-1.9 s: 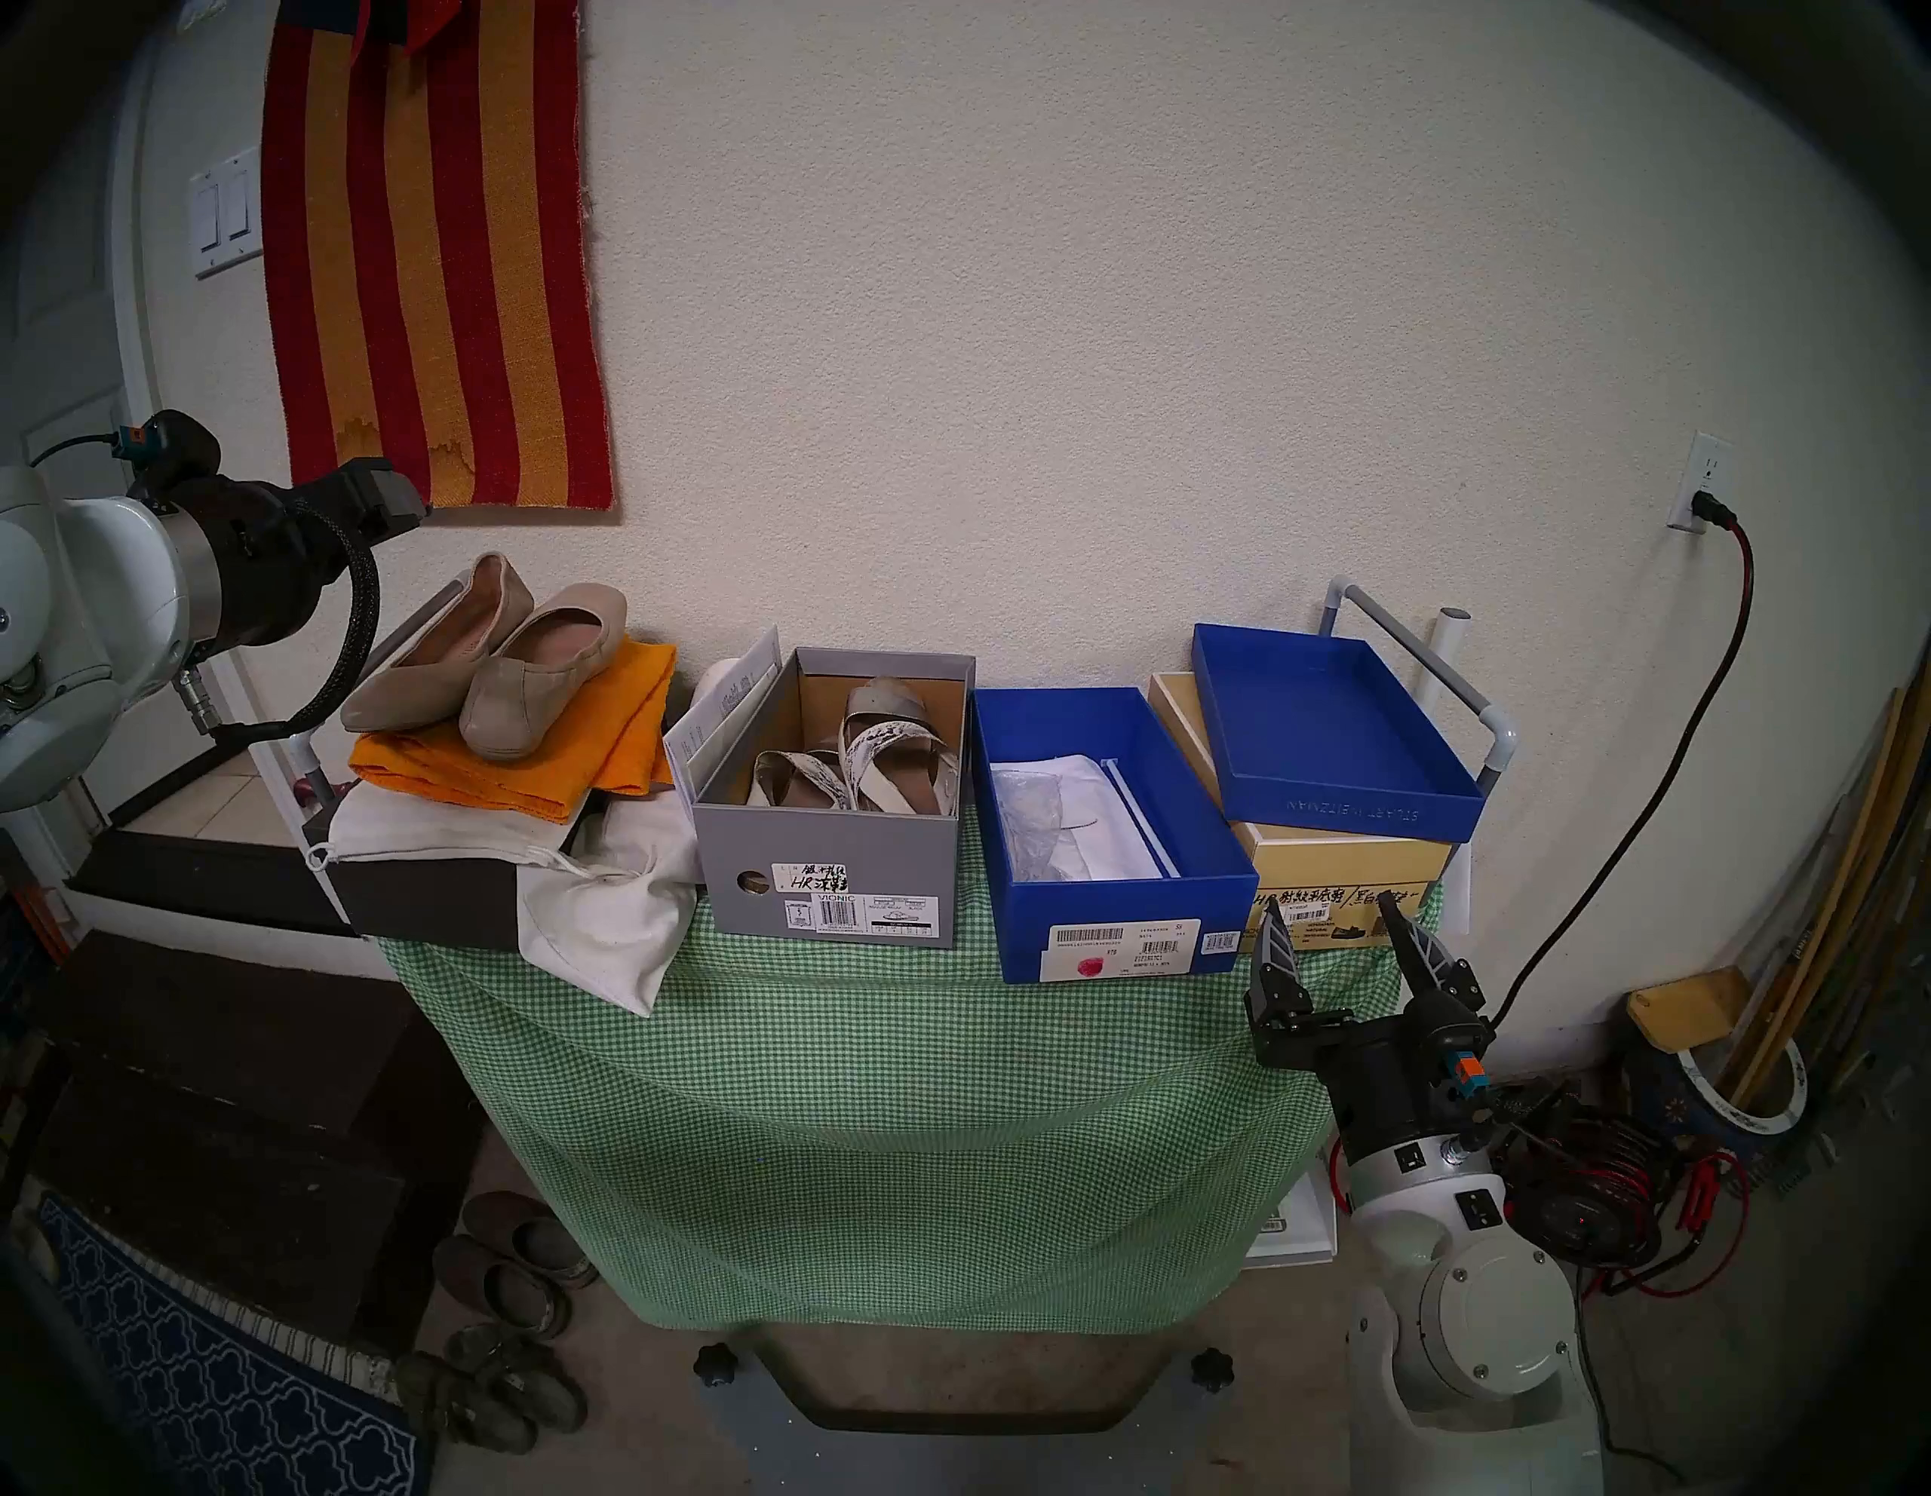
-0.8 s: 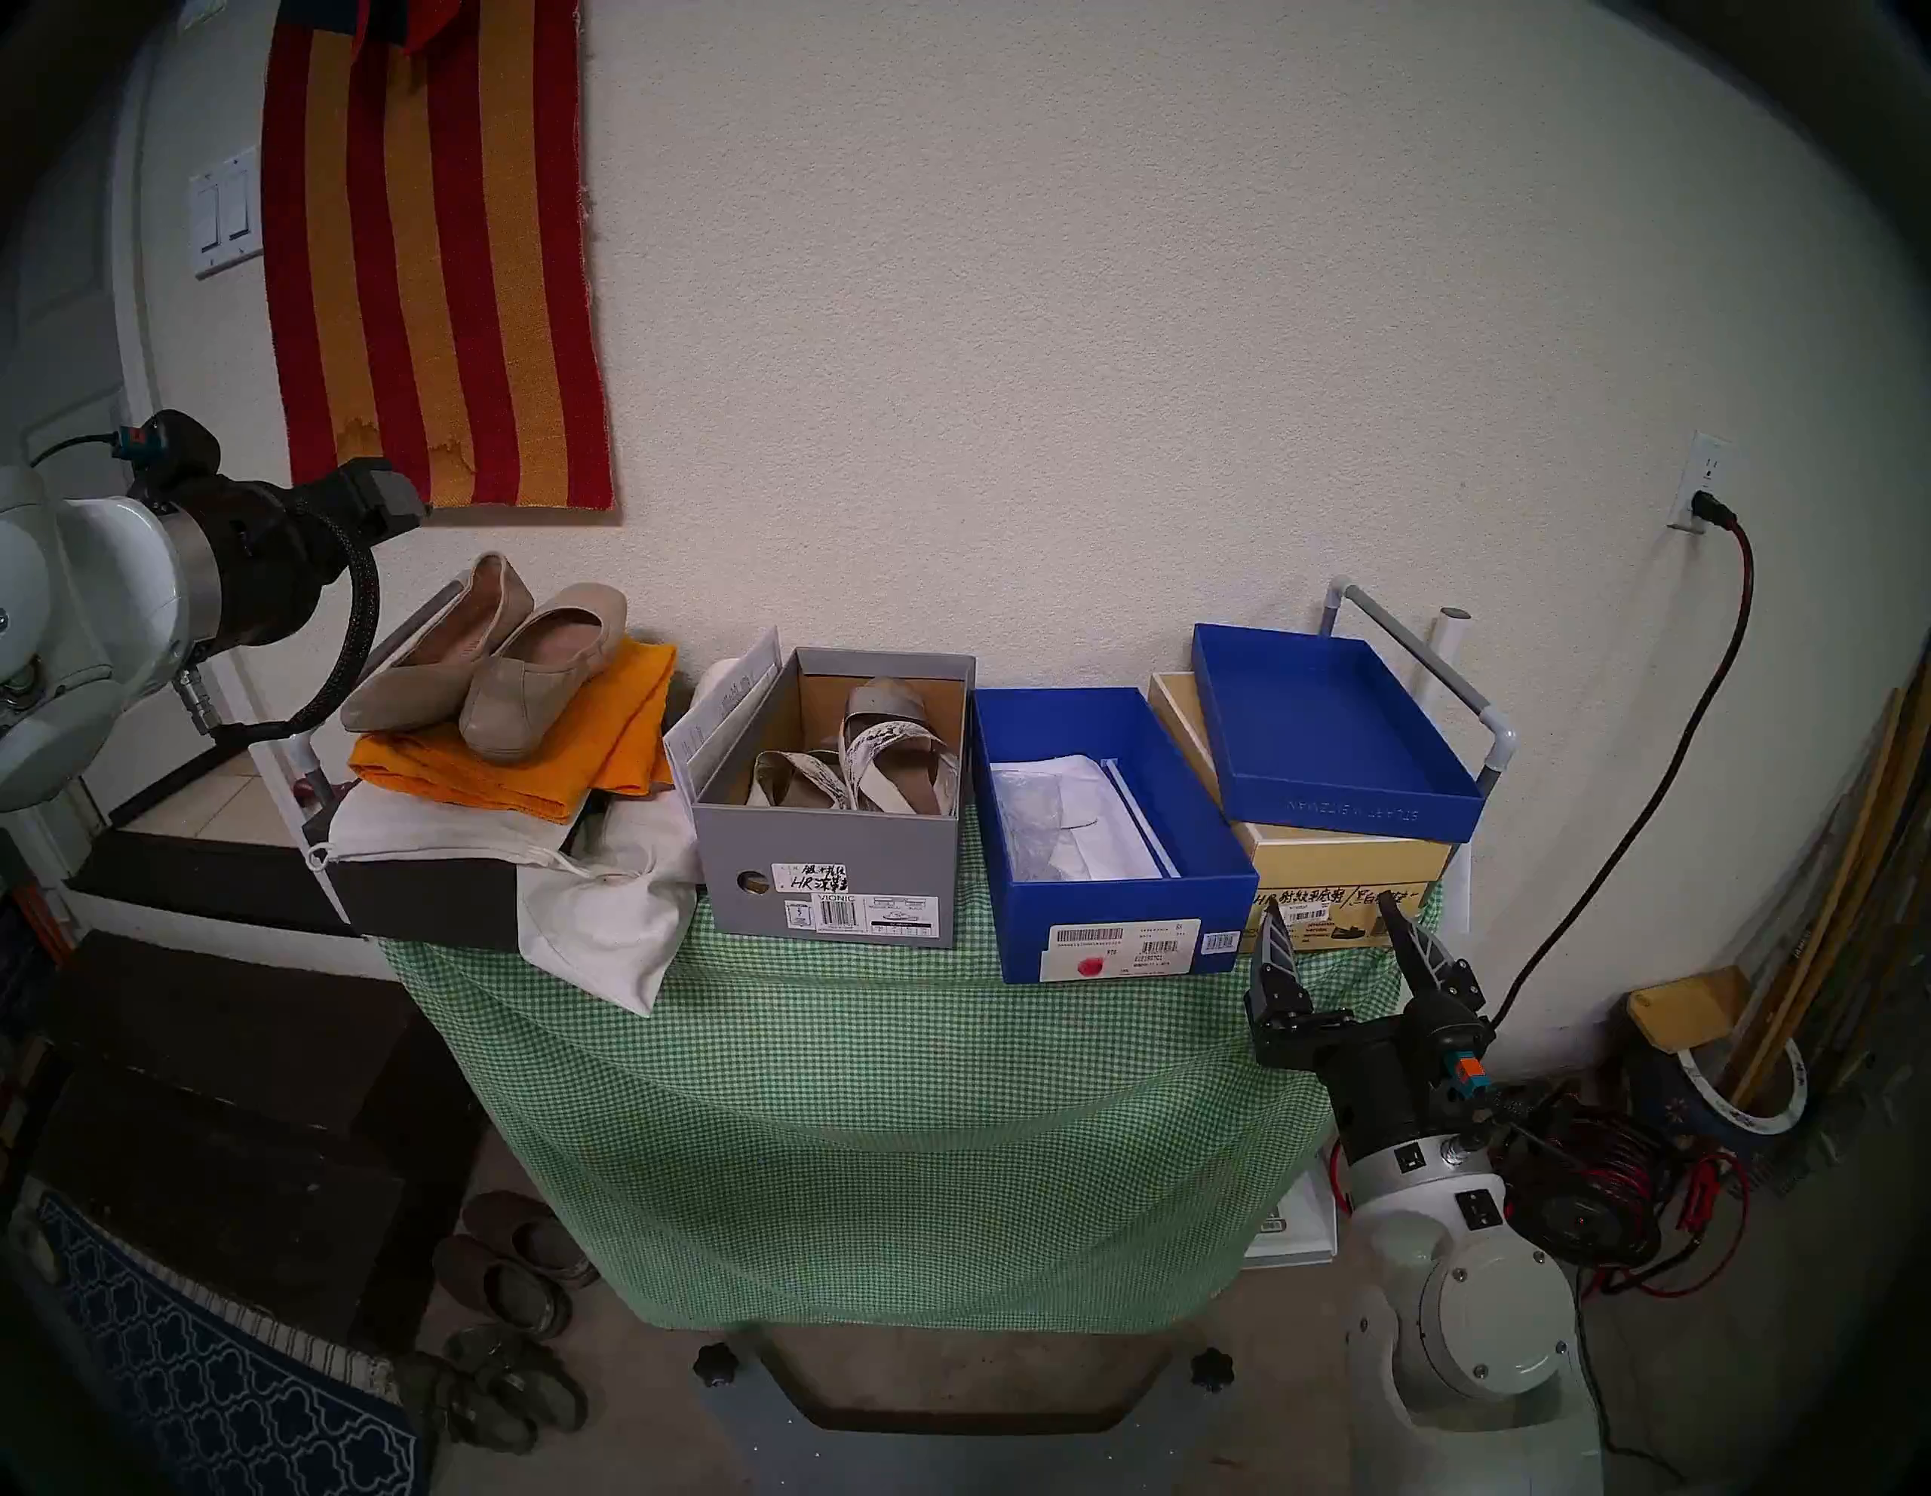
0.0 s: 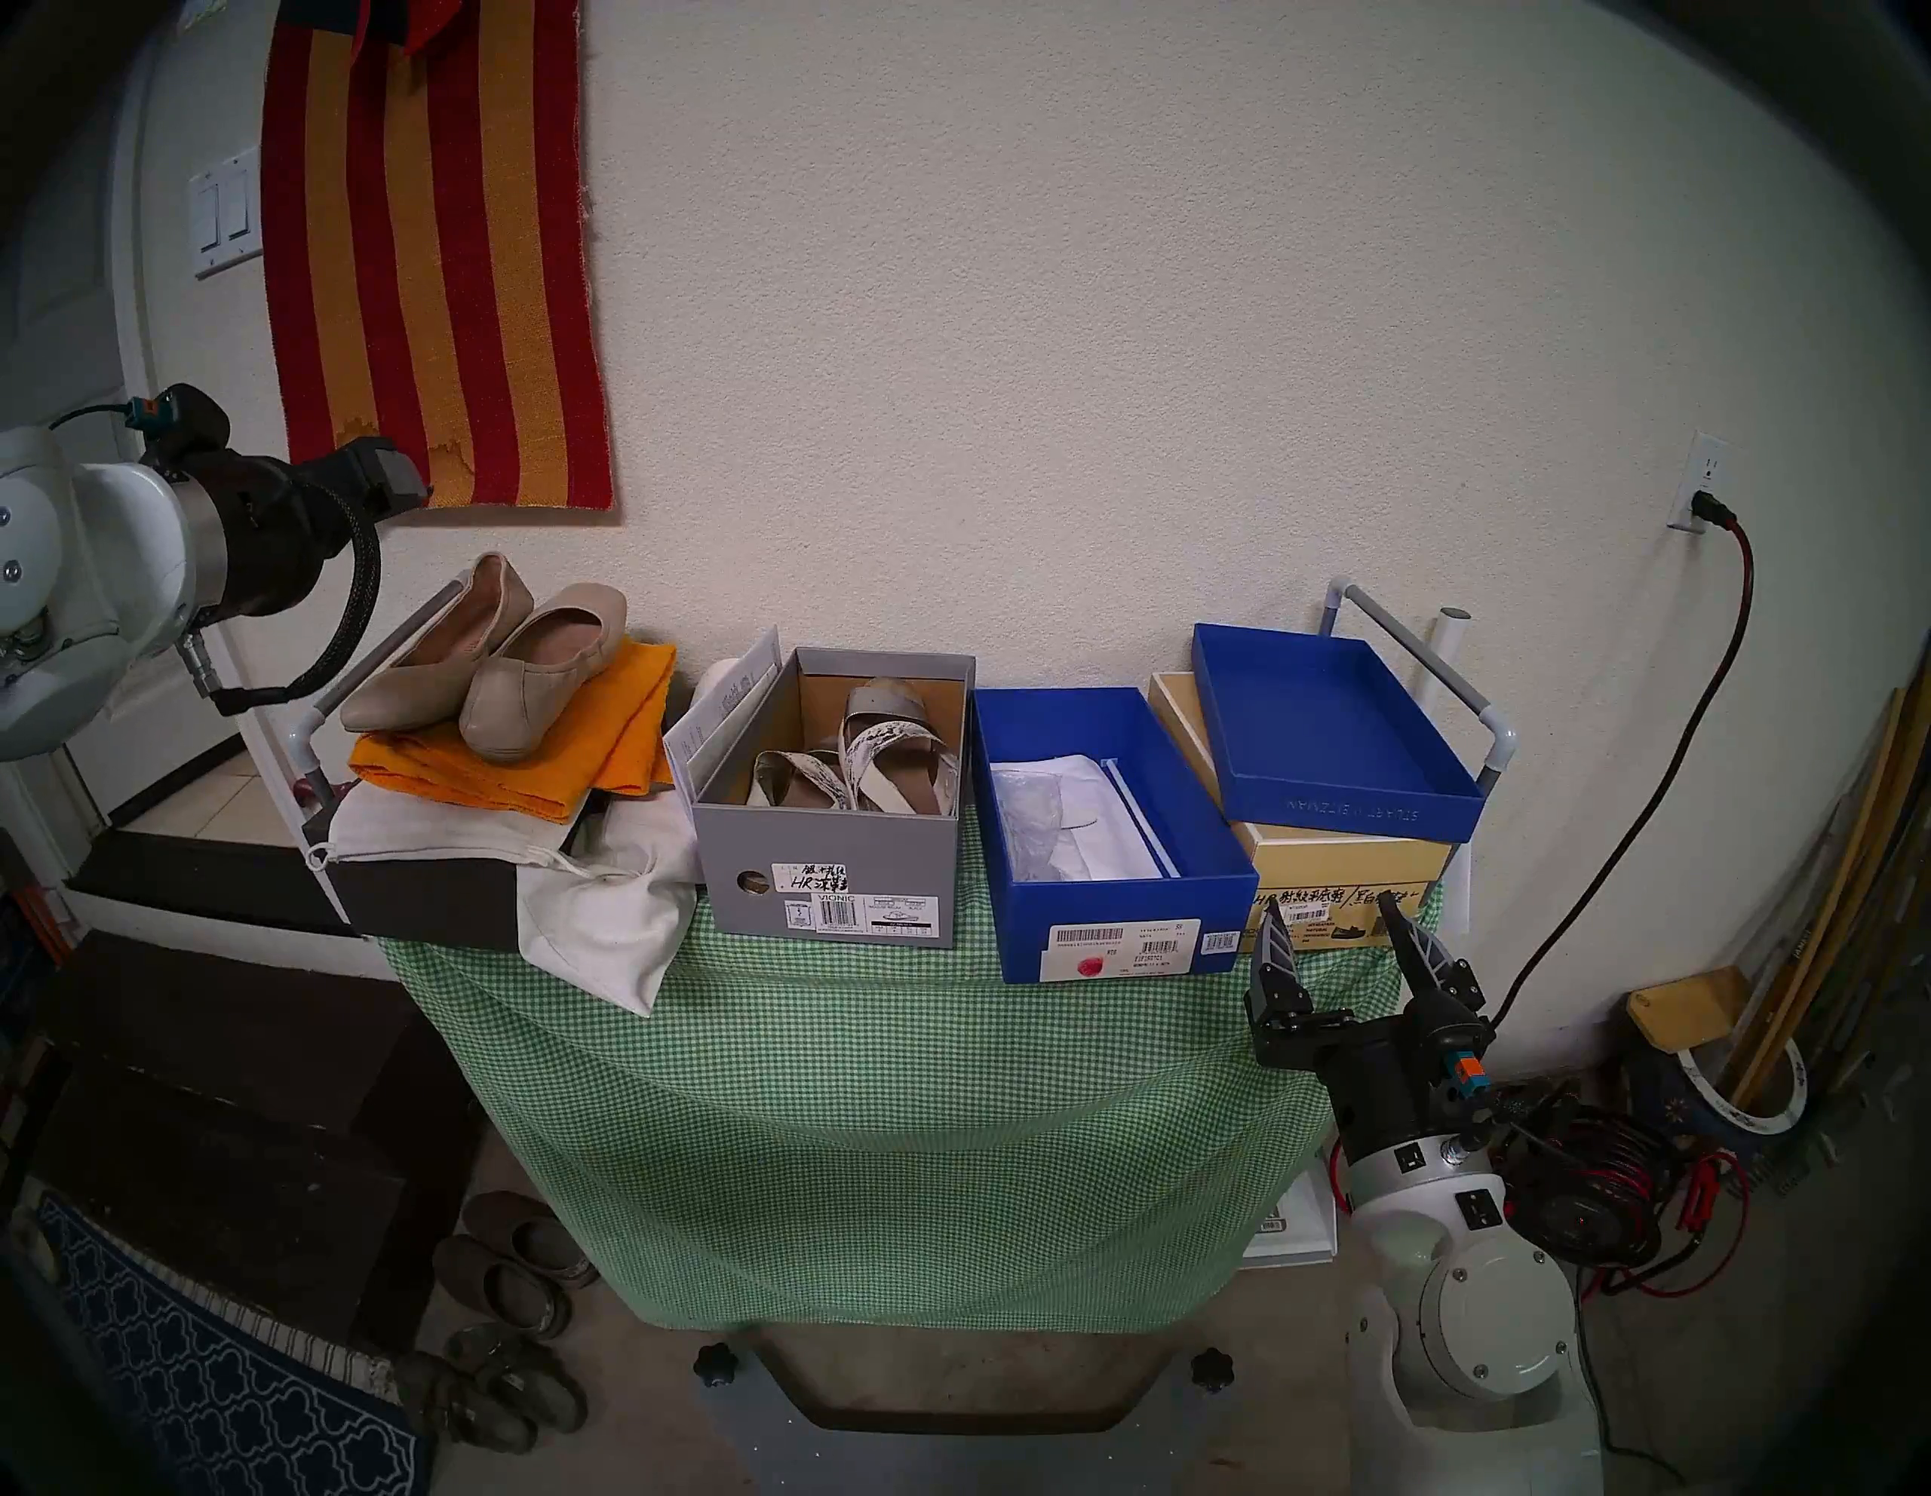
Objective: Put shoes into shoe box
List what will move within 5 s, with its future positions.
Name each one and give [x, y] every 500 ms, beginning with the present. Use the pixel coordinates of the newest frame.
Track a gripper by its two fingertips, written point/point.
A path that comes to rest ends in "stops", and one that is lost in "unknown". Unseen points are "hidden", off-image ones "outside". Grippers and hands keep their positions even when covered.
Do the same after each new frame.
robot's left gripper: [316, 552]/[410, 494] [325, 526]/[416, 476] [312, 571]/[404, 544] [306, 584]/[401, 581] [321, 629]/[413, 626] [336, 651]/[427, 650] [345, 668]/[434, 668] [347, 653]/[435, 652] [368, 665]/[452, 666] [397, 666]/[400, 666] [413, 603]/[416, 603]

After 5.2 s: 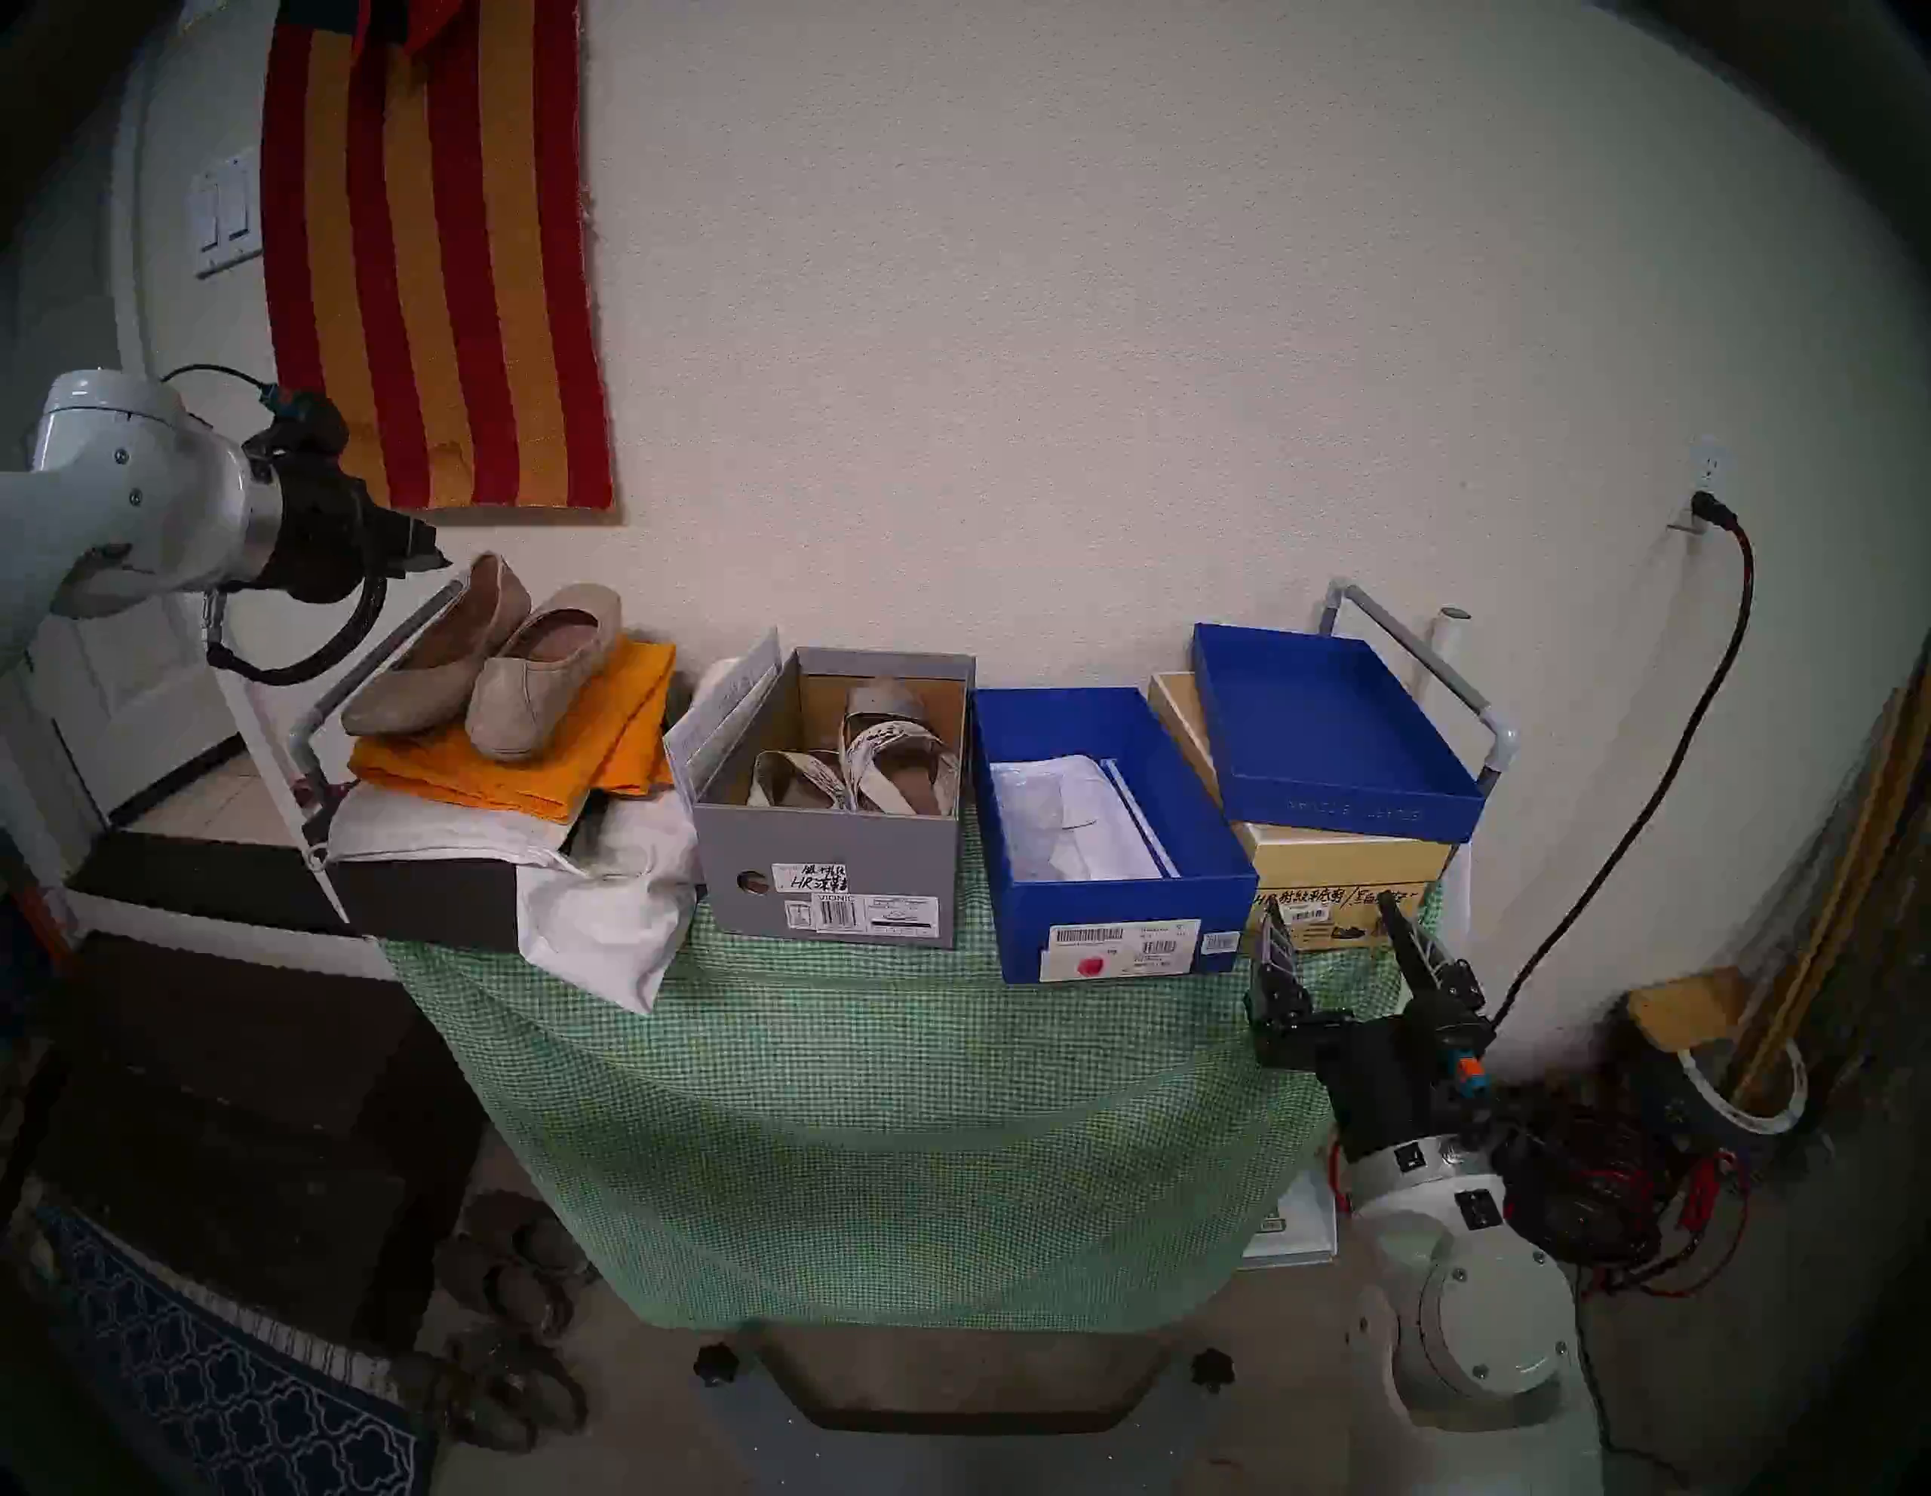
beige flat shoe: [440, 654] [440, 654] [440, 654] [442, 653] [450, 644] [457, 635] [491, 587] [519, 485] [592, 392] [751, 401] [868, 468]
robot's left gripper: [426, 559]/[429, 559] [371, 550]/[445, 552] [360, 563]/[451, 571] [372, 589]/[461, 603] [397, 614]/[484, 631] [460, 618]/[464, 619] [500, 531]/[504, 530] [512, 441]/[516, 440] [580, 314]/[584, 314] [814, 288]/[819, 287] [906, 401]/[910, 399]

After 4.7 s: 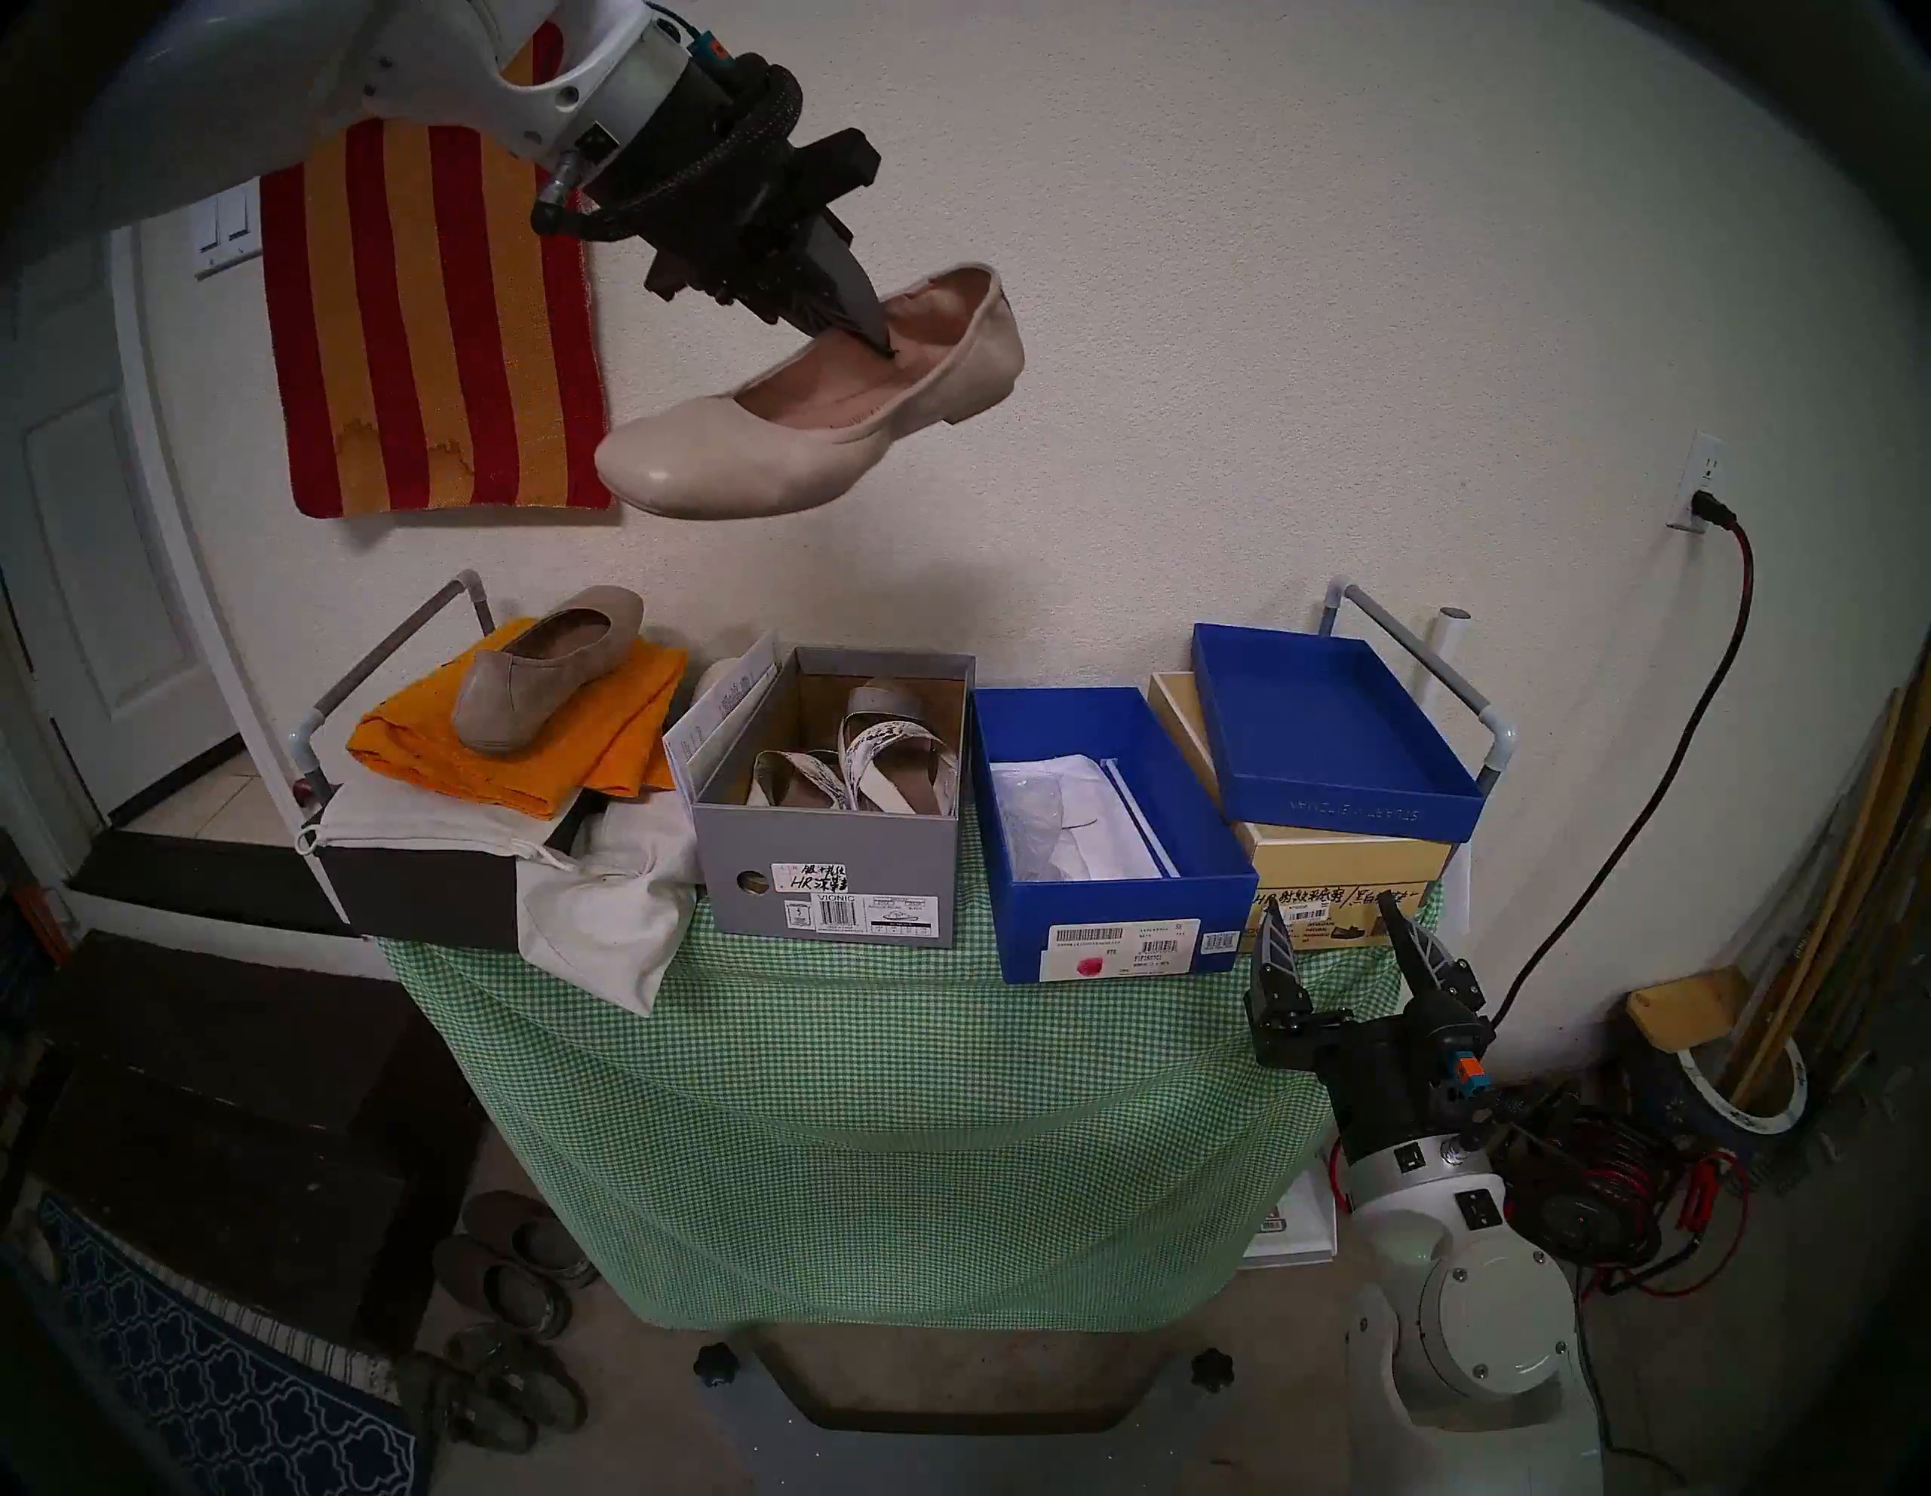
beige flat shoe: [815, 404] [903, 510] [965, 611] [1006, 638] [1064, 661] [1108, 699] [1143, 746] [1162, 779] [1157, 782] [1142, 790] [1126, 800]
robot's left gripper: [876, 332]/[880, 331] [940, 434]/[944, 432] [1001, 519]/[1005, 517] [998, 549]/[1002, 548] [1039, 579]/[1043, 577] [1080, 623]/[1083, 621] [1081, 685]/[1083, 682] [1096, 757]/[1098, 754] [1106, 772]/[1109, 769] [1068, 732]/[1071, 729] [1073, 771]/[1076, 768]

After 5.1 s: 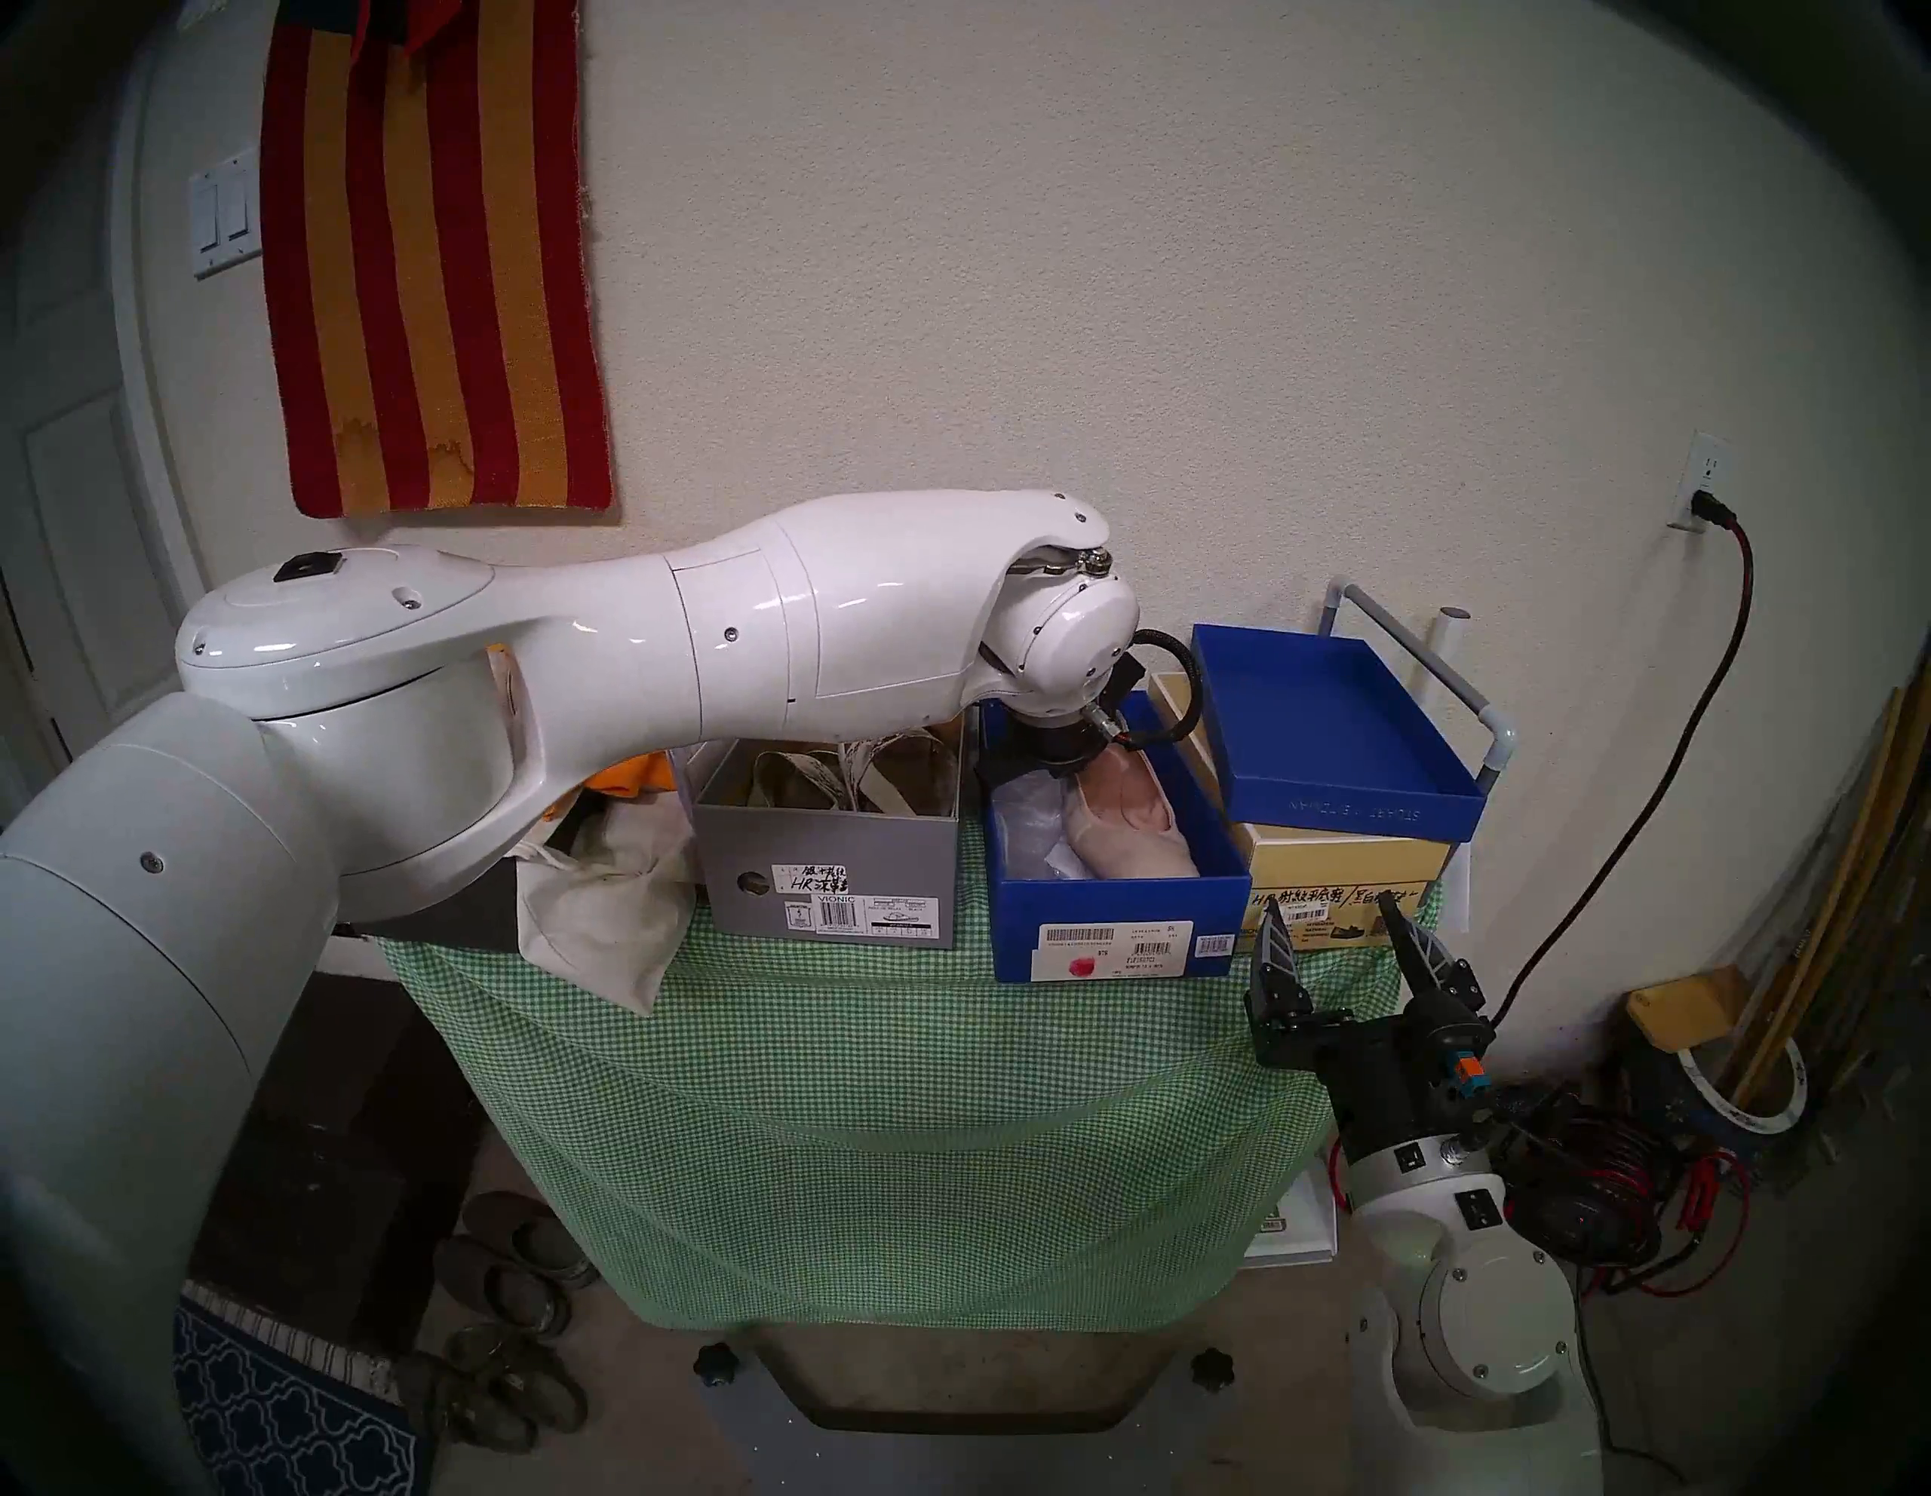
robot's left gripper: [1069, 767]/[1072, 765] [1073, 762]/[1075, 760] [1091, 768]/[1094, 766] [1075, 834]/[1151, 784] [1048, 796]/[1127, 748] [1031, 725]/[1112, 671] [1006, 560]/[1102, 505] [835, 465]/[946, 432] [672, 430]/[794, 414] [535, 445]/[661, 426] [479, 536]/[596, 511]

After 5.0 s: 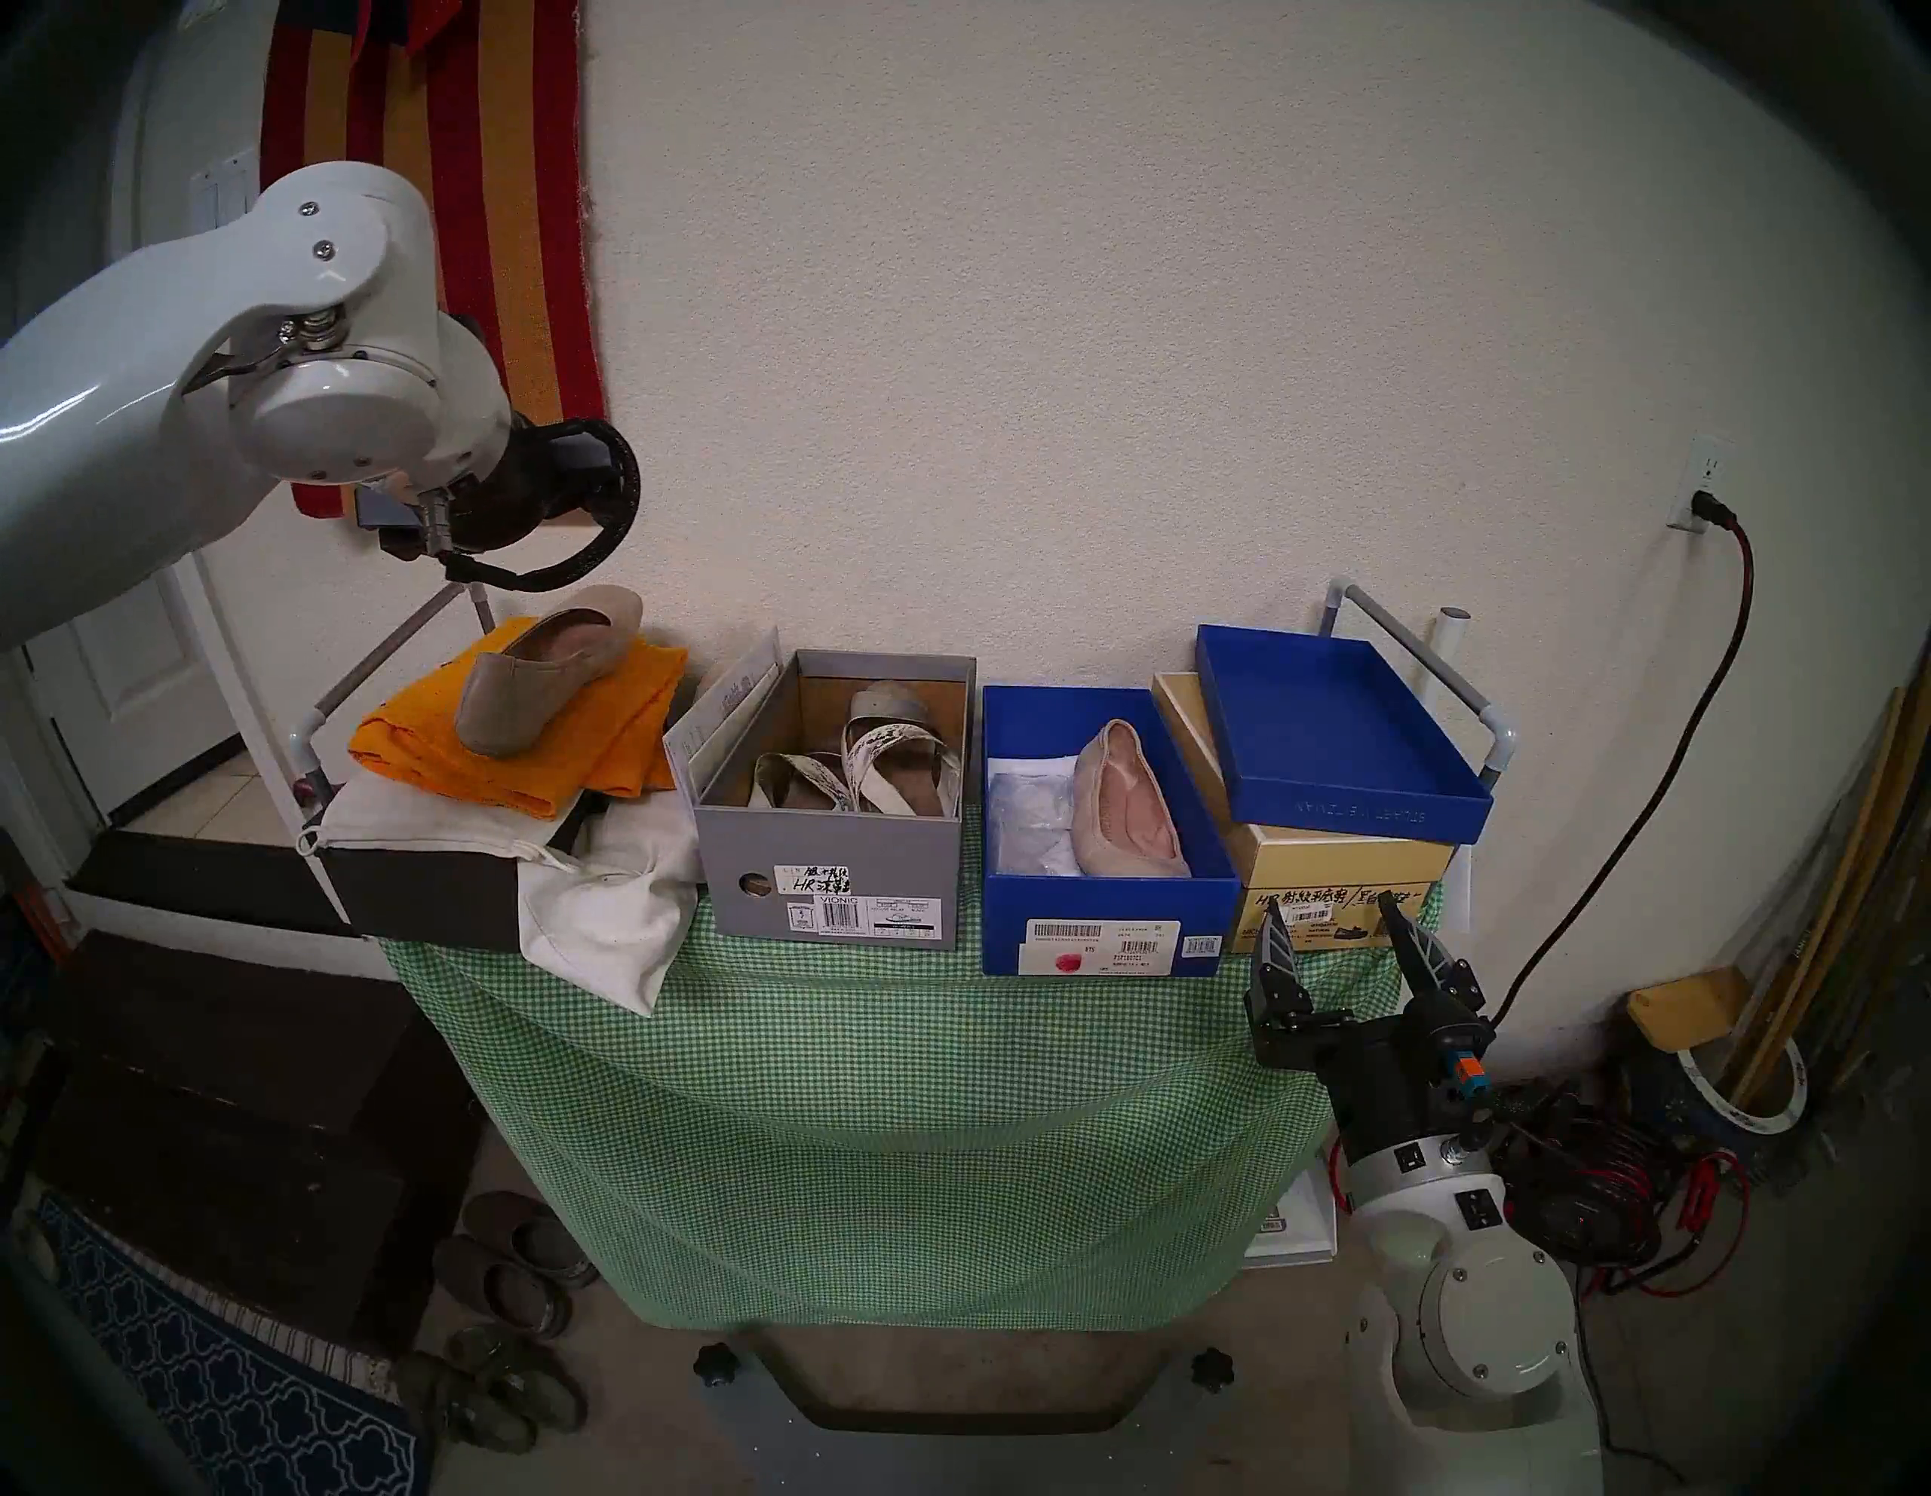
beige flat shoe: [543, 670] [543, 670] [543, 670] [543, 670] [546, 667] [579, 667] [594, 642] [658, 600] [722, 558] [793, 531] [893, 560]
robot's left gripper: [479, 536]/[596, 511] [494, 589]/[603, 571] [533, 646]/[636, 631] [571, 635]/[669, 620] [592, 650]/[685, 635] [607, 655]/[696, 643] [650, 610]/[654, 609] [663, 507]/[667, 507] [755, 467]/[760, 466] [858, 441]/[863, 441] [995, 480]/[1000, 479]

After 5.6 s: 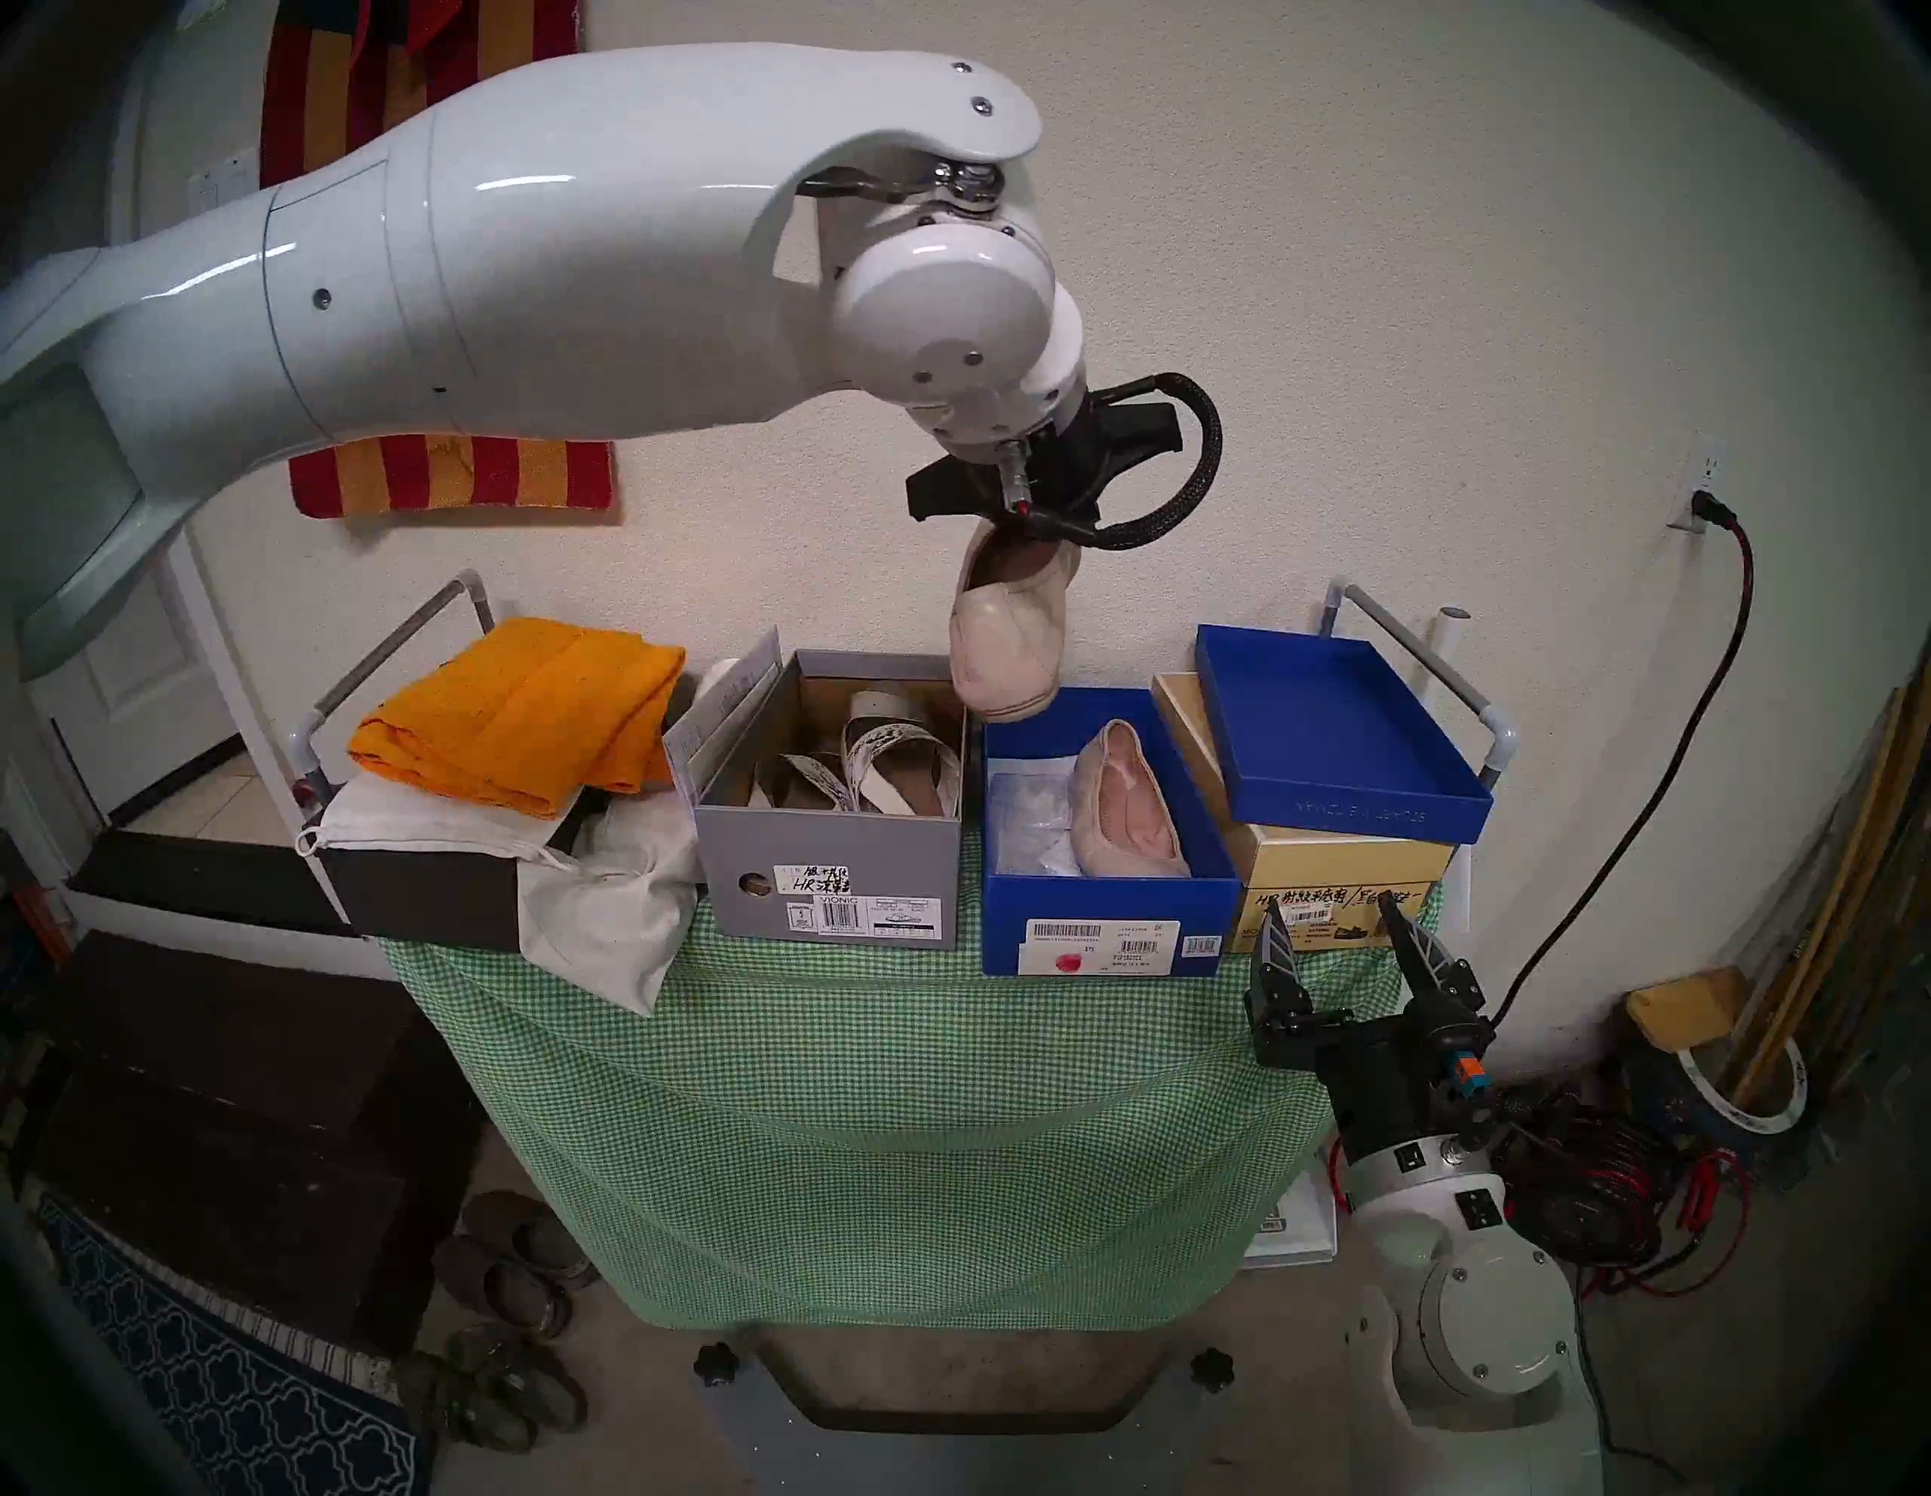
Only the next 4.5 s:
beige flat shoe: [1014, 594] [1036, 647] [1052, 695] [1054, 740] [1047, 767] [1043, 785] [1038, 800] [1038, 808] stops
robot's left gripper: [1070, 528]/[1074, 527] [1101, 596]/[1105, 595] [1102, 633]/[1106, 632] [1100, 688]/[1104, 686] [1091, 712]/[1094, 711] [1090, 740]/[1093, 739] [1074, 760]/[1077, 759] [1071, 777]/[1074, 776] [1071, 776]/[1073, 775] [1040, 740]/[1128, 716]

